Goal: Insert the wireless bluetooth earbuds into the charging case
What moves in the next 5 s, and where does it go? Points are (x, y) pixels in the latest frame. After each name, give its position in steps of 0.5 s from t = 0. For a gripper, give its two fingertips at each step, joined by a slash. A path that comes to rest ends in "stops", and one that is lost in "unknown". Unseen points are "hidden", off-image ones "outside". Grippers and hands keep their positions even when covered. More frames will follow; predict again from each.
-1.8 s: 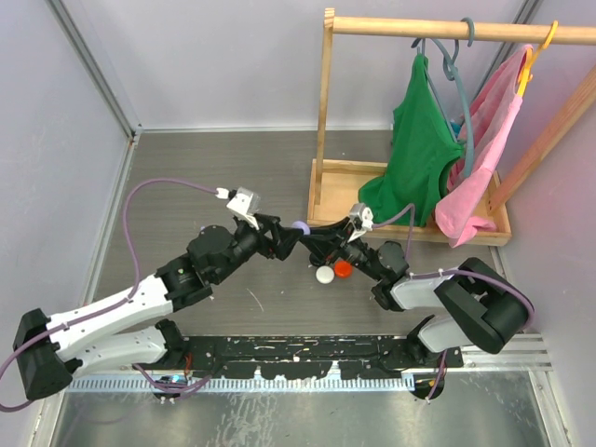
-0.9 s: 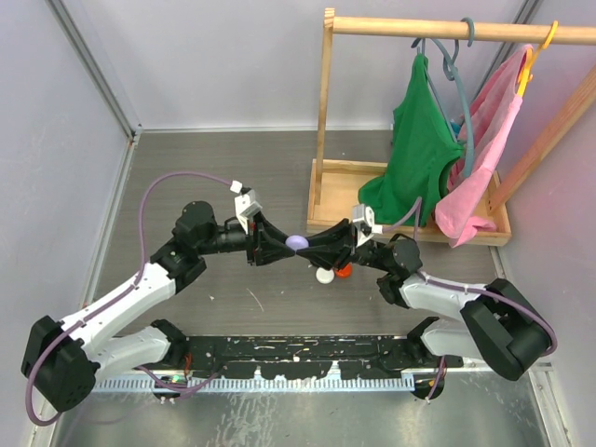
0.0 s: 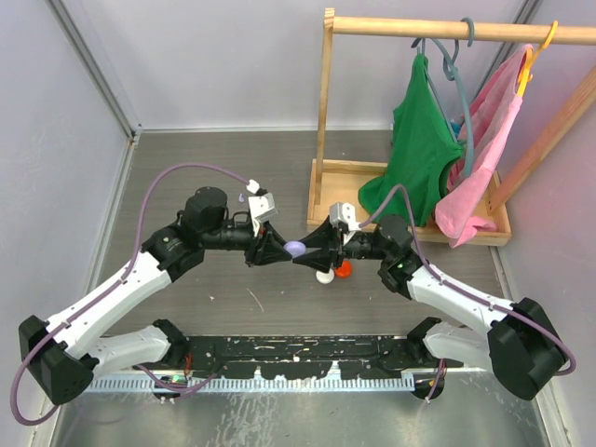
purple charging case: (294, 249) (294, 253) (293, 257) (292, 259) (292, 258) (290, 261) (292, 255) (298, 246) stops
purple earbud: hidden hidden hidden hidden hidden hidden hidden hidden (204, 230) (204, 230) (221, 231)
robot's left gripper: (290, 250)/(292, 256) (290, 254)/(291, 261) (288, 257)/(290, 264) (287, 259)/(289, 265) (277, 242)/(286, 260) (267, 224)/(281, 240) (250, 212)/(271, 222) (208, 222)/(228, 219) (197, 229)/(208, 225) (200, 229)/(207, 226) (213, 233)/(217, 232)
robot's right gripper: (294, 258)/(295, 244) (295, 263)/(295, 255) (294, 268)/(294, 255) (293, 267)/(293, 258) (293, 266)/(292, 258) (293, 271)/(292, 263) (292, 262)/(293, 253) (301, 256)/(304, 249) stops

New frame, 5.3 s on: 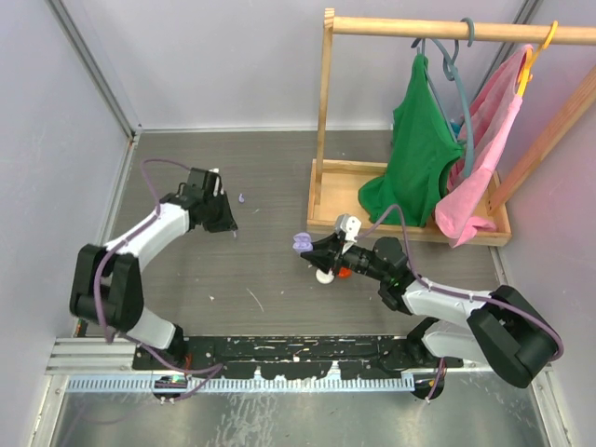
purple charging case: (303, 242) (309, 240) (312, 239) (313, 240) (314, 241) (315, 241) (316, 240) (318, 237) stops
purple earbud: (234, 232) (265, 231) (290, 236) hidden hidden hidden hidden hidden hidden hidden hidden
robot's left gripper: (232, 228)/(236, 227) (267, 225)/(271, 225) (287, 225)/(291, 226) (306, 228)/(310, 230) (307, 233)/(311, 235) (308, 234)/(312, 236) (301, 233)/(314, 239) (276, 217)/(297, 223) (232, 199)/(253, 196) (229, 195)/(244, 192) (236, 198)/(245, 197)
robot's right gripper: (302, 252)/(306, 246) (309, 247)/(313, 241) (309, 249)/(313, 242) (309, 249)/(313, 242) (310, 250)/(314, 243) (311, 250)/(315, 242) (311, 249)/(316, 242) (314, 245)/(319, 238) stops

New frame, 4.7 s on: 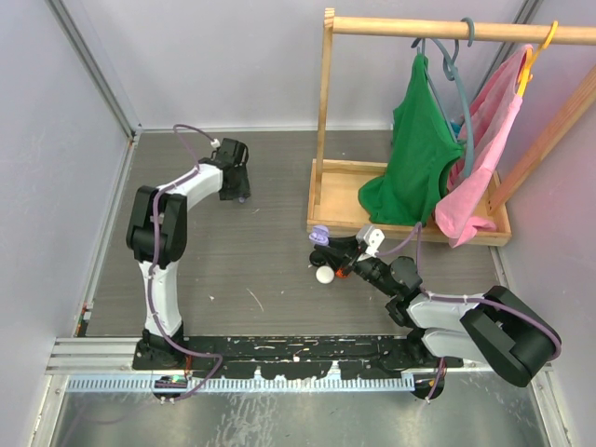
purple earbud: (241, 198) (240, 199) (245, 224) (251, 245) (256, 265) (254, 265) (249, 263) (249, 263) (249, 263) (250, 261) (259, 253)
robot's left gripper: (233, 198)/(245, 196) (239, 199)/(243, 198) (245, 223)/(249, 223) (263, 260)/(268, 262) (256, 262)/(264, 265) (244, 264)/(257, 267) (223, 257)/(238, 258) (237, 257)/(251, 257) (243, 259)/(254, 259) (247, 259)/(252, 259) (251, 249)/(255, 249)

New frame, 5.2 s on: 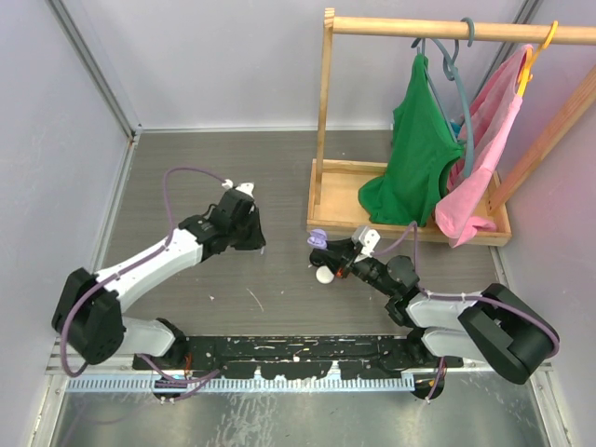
purple charging case: (318, 239) (317, 238) (318, 237) (319, 236) (319, 236) (319, 236) (319, 237) (319, 236) (318, 237) (313, 241) (308, 246)
purple earbud: (263, 250) (287, 240) hidden hidden hidden hidden hidden hidden hidden hidden hidden
robot's left gripper: (259, 242)/(264, 242) (284, 230)/(288, 231) (307, 225)/(311, 227) (315, 225)/(319, 227) (314, 226)/(318, 228) (315, 228)/(319, 230) (314, 231)/(320, 234) (316, 239)/(327, 245) (318, 236)/(328, 242) (294, 222)/(307, 229) (306, 239)/(314, 247)
robot's right gripper: (315, 248)/(320, 241) (314, 247)/(319, 241) (314, 246)/(319, 239) (314, 245)/(319, 238) (314, 244)/(319, 238) (315, 244)/(319, 238) (315, 245)/(320, 238) (315, 245)/(320, 238) (315, 245)/(320, 238) (310, 251)/(314, 244) (303, 254)/(306, 246)

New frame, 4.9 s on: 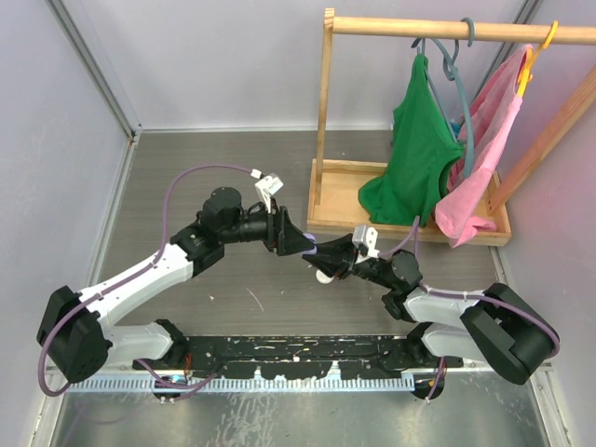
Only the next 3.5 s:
purple charging case: (308, 245) (305, 250) (307, 250) (309, 258) (307, 269) stops
white round case: (325, 275) (325, 275) (325, 275) (326, 275) (331, 278) (337, 282) stops
robot's left gripper: (305, 236)/(314, 244) (304, 240)/(308, 249) (246, 224)/(270, 232) (178, 233)/(211, 234) (164, 236)/(202, 234) (154, 240)/(191, 237) (141, 257)/(175, 255) (141, 260)/(175, 256)
robot's right gripper: (304, 254)/(306, 245) (301, 256)/(304, 248) (302, 253)/(306, 248) (309, 269)/(315, 266) (306, 277)/(315, 273) (312, 261)/(338, 249) (357, 237)/(390, 230) (374, 238)/(407, 233)

